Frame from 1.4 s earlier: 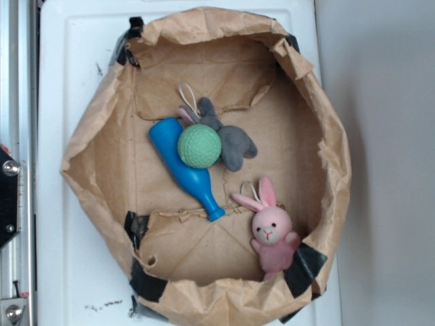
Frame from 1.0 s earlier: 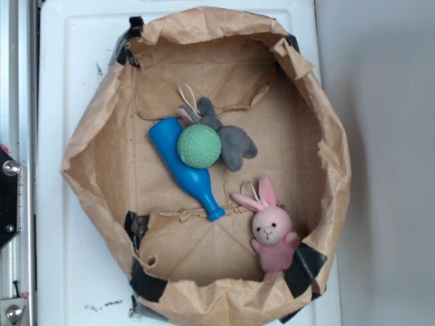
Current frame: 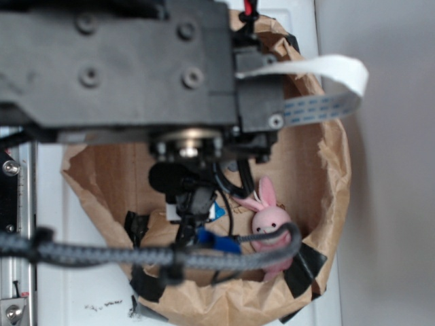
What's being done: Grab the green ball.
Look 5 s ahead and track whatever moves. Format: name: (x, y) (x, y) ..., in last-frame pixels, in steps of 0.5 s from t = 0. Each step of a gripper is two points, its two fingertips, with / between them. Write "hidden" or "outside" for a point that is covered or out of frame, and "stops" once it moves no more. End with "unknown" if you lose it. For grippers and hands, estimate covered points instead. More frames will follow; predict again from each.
blue plastic bottle: (184, 166) (184, 166) (184, 166) (183, 167) (175, 173) (176, 172) (181, 169) stops
gray plush bunny: (222, 136) hidden hidden hidden hidden hidden (229, 130) (229, 130) (229, 130) hidden hidden
black robot gripper: (187, 105)/(187, 194) (187, 107)/(187, 191) (187, 108)/(187, 188) (198, 116)/(197, 185) (221, 119)/(216, 178) (215, 119)/(213, 185) (191, 110)/(192, 185) (175, 108)/(176, 181) (175, 109)/(181, 187) (196, 138)/(210, 200) (212, 145)/(230, 194)

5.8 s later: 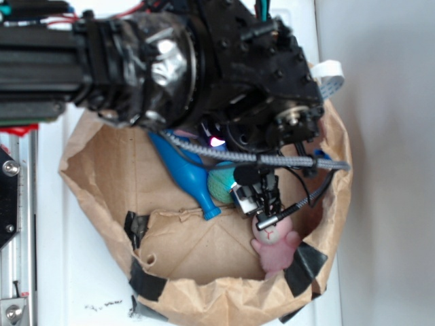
green ball: (227, 182) (223, 184) (219, 187) (217, 187) (217, 186) (218, 186) (219, 188) (220, 188) (217, 190) (208, 186) (180, 159)
blue plastic bottle: (183, 167) (176, 169) (170, 173) (168, 174) (170, 171) (170, 171) (170, 173) (170, 175) (168, 177) (164, 179) (156, 176)
black robot gripper: (217, 143)/(235, 187) (208, 149)/(226, 191) (200, 154)/(218, 197) (194, 159)/(212, 201) (198, 151)/(218, 196) (204, 147)/(225, 191) (207, 158)/(226, 197) (211, 170)/(227, 198) (211, 177)/(222, 194) (205, 174)/(212, 188) (179, 139)/(186, 158)

